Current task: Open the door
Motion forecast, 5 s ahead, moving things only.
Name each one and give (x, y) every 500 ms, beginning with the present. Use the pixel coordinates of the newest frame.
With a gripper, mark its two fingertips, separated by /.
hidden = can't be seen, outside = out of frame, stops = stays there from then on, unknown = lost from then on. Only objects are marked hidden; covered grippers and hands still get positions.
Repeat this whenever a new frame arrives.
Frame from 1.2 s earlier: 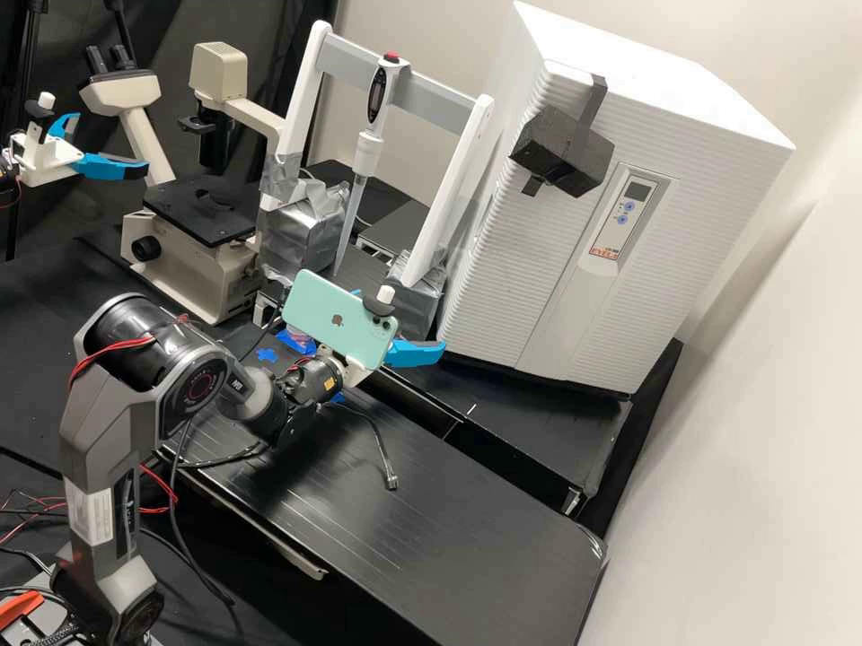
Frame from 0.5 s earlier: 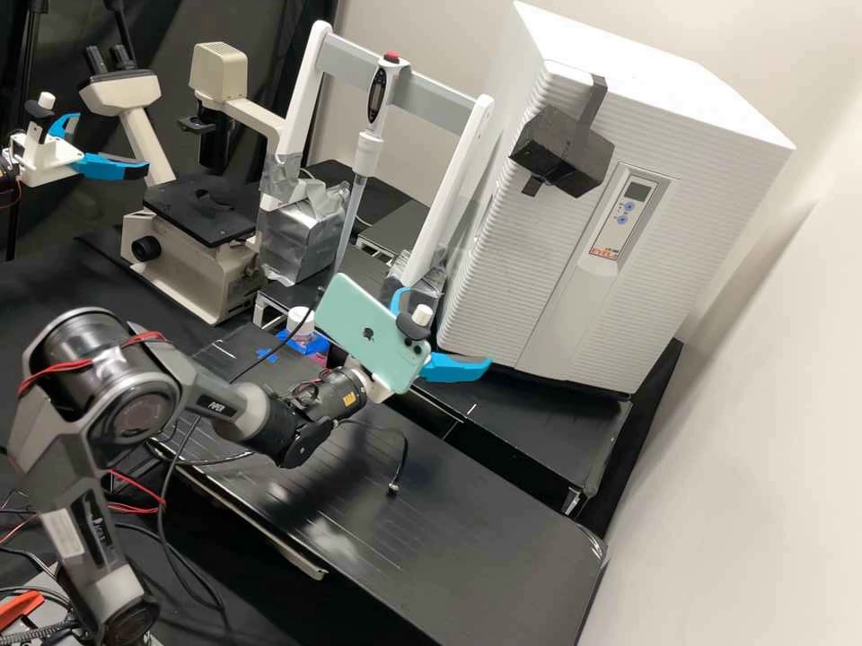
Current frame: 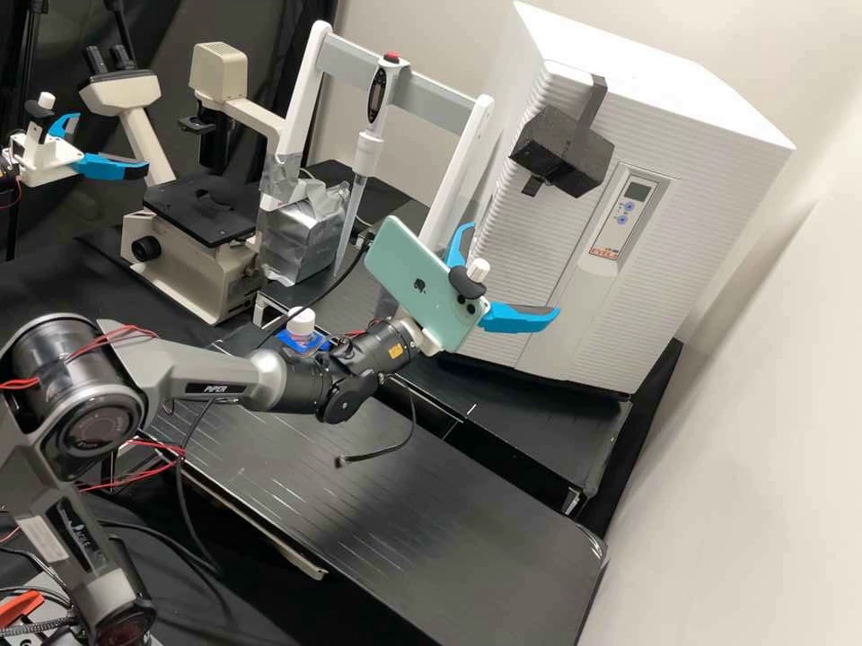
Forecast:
white incubator door: (601, 237) (601, 237) (601, 237) (601, 237) (601, 237) (601, 237) (601, 237) (602, 238) (608, 246) (624, 262) (641, 278)
right gripper with blue fingers: (474, 223)/(559, 311) (465, 187)/(552, 265) (478, 202)/(562, 277) (482, 204)/(555, 267) (487, 207)/(549, 257) (491, 209)/(542, 248) (492, 212)/(534, 241) (490, 215)/(529, 240) (496, 233)/(531, 256) (514, 289)/(540, 311) (531, 345)/(548, 366)

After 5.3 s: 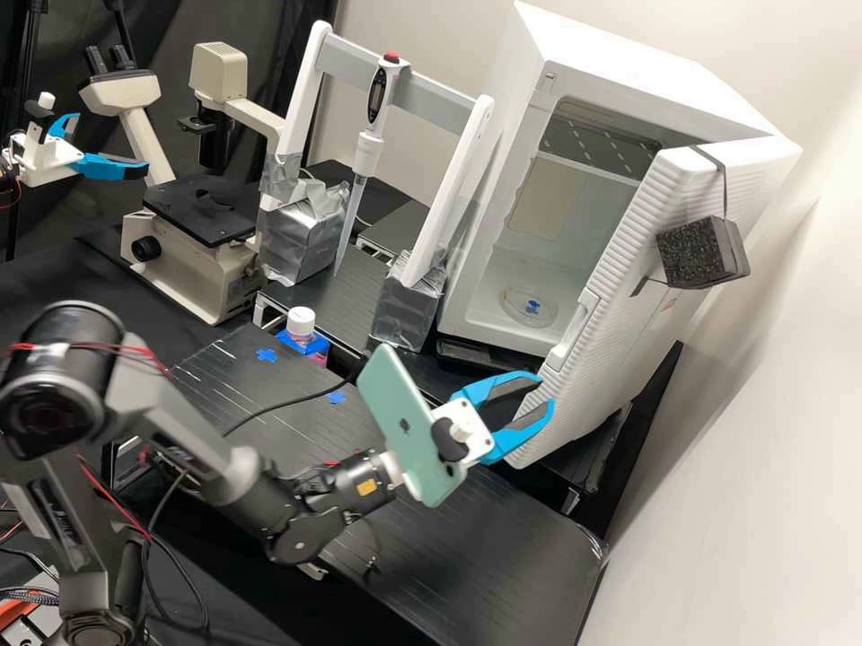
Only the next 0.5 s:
white incubator door: (651, 288) (667, 305)
right gripper with blue fingers: (541, 378)/(554, 398) (378, 258)/(418, 284)

